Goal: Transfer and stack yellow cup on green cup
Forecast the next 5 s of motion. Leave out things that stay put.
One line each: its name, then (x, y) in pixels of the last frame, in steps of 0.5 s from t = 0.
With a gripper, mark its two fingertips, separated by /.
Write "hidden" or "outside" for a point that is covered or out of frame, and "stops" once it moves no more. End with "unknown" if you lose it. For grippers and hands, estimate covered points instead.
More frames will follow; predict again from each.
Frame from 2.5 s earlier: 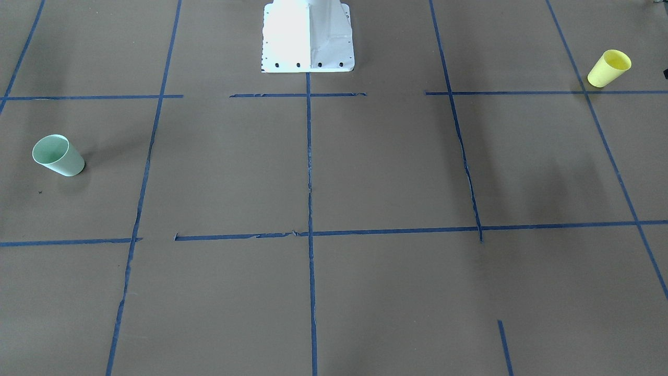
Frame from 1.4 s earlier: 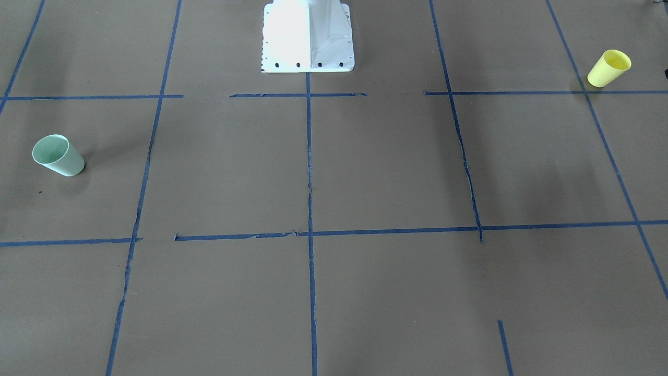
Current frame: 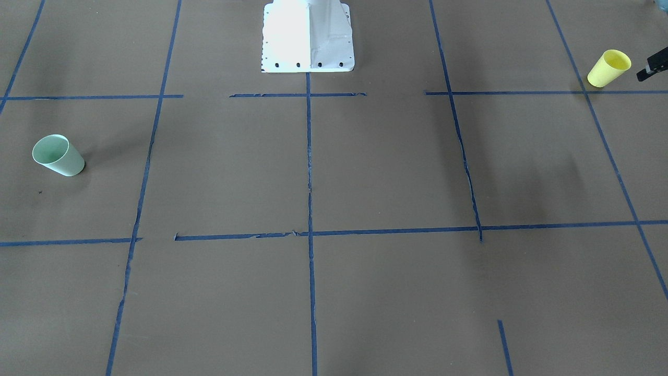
robot's left gripper: outside/(640, 79) (643, 88)/(615, 99) (623, 87)/(601, 106) (602, 91)/(586, 116) (595, 71)/(590, 102) (589, 57)/(597, 87) (590, 51)/(602, 80) (594, 50)/(609, 77) (589, 63)/(604, 89) (593, 64)/(608, 90) (596, 63)/(613, 87)

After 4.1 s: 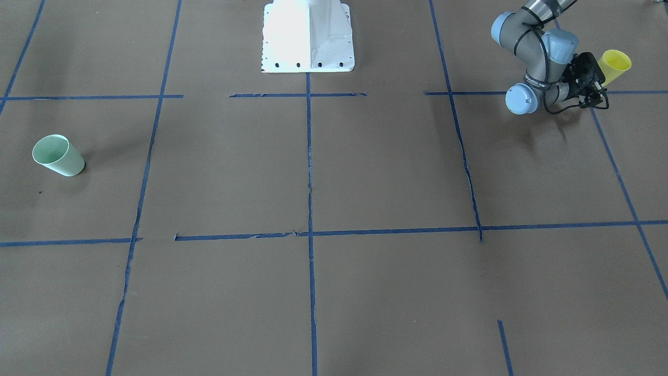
yellow cup: (608, 68) (608, 68) (608, 68) (621, 72) (641, 79) (661, 86) (657, 134) (650, 184) (603, 216) (527, 234) (448, 219)
robot's left gripper: (590, 64)/(604, 90) (593, 64)/(609, 89) (596, 63)/(614, 87) (606, 61)/(623, 81) (632, 53)/(646, 70) (665, 78)/outside outside (666, 177)/(655, 199) (622, 234)/(599, 253) (544, 254)/(512, 259) (440, 221)/(411, 213)
robot's right gripper: outside outside outside outside outside outside outside outside (0, 87)/outside (6, 90)/outside (20, 113)/outside

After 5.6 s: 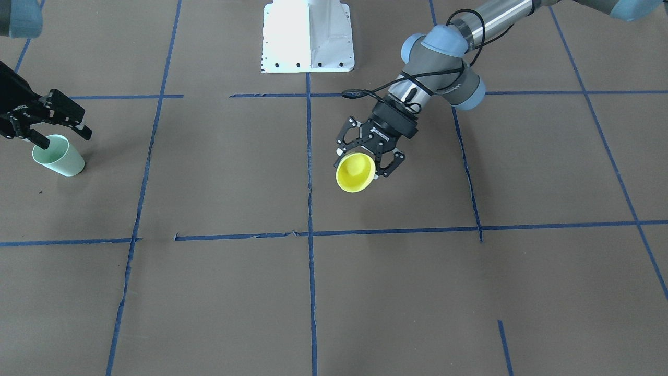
yellow cup: (356, 171) (320, 147) (304, 131) (299, 121) (294, 111) (292, 103) (290, 95) (289, 91) (289, 90) (288, 95) (281, 111)
robot's left gripper: (364, 186)/(339, 169) (320, 162)/(299, 141) (313, 153)/(295, 132) (307, 146)/(290, 126) (301, 134)/(284, 114) (299, 118)/(281, 98) (296, 114)/(278, 94) (295, 113)/(277, 93) (295, 112)/(277, 92) (300, 113)/(276, 86) (299, 112)/(275, 85)
robot's right gripper: (88, 136)/(49, 145) (181, 133)/(144, 139) (255, 118)/(218, 122) (277, 109)/(241, 114) (284, 104)/(248, 108) (286, 101)/(251, 105) (289, 97)/(254, 101) (288, 96)/(263, 99) (279, 99)/(276, 99) (279, 100)/(276, 100) (271, 114)/(269, 114)

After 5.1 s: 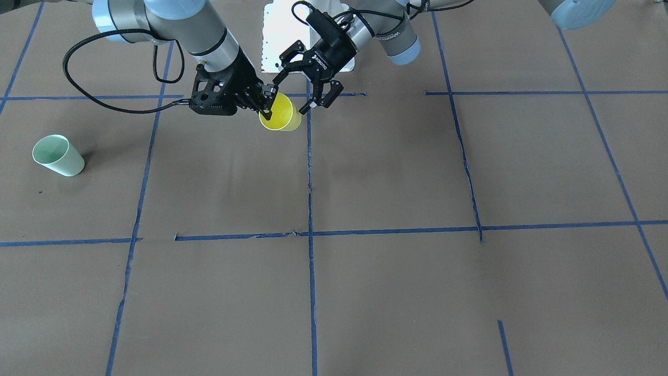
yellow cup: (280, 113) (223, 149) (166, 168) (108, 152) (49, 136) (26, 134) (27, 140) (34, 142) (40, 145) (46, 148) (51, 150)
robot's left gripper: (299, 112)/(275, 85) (299, 111)/(275, 85) (293, 106)/(268, 78) (289, 108)/(262, 82) (294, 114)/(264, 90) (301, 120)/(270, 100) (303, 120)/(273, 103) (302, 120)/(272, 103) (303, 120)/(272, 103) (306, 123)/(275, 107) (343, 139)/(311, 132)
robot's right gripper: (268, 117)/(266, 117) (228, 157)/(226, 157) (149, 168)/(147, 167) (64, 153)/(62, 152) (15, 131)/(12, 130) (9, 130)/(7, 130) (11, 140)/(9, 139) (20, 142)/(18, 142) (25, 142)/(22, 141) (34, 142)/(5, 135) (23, 137)/outside

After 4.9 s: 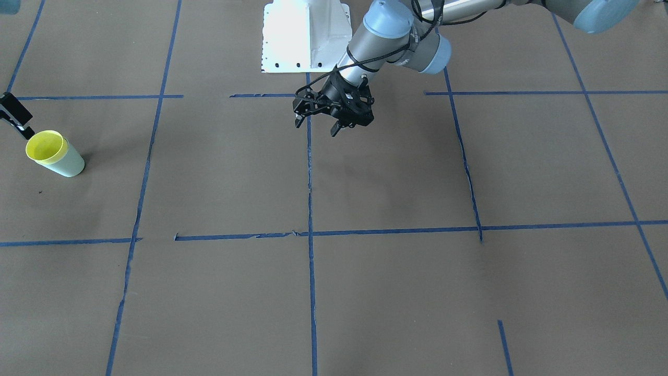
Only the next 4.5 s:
robot's left gripper: (333, 135)/(301, 127) (394, 163)/(360, 158) (492, 185)/(455, 178) (606, 176)/(567, 165) outside/(638, 145) outside outside outside outside outside
robot's right gripper: (29, 137)/outside outside outside outside outside outside outside outside outside outside

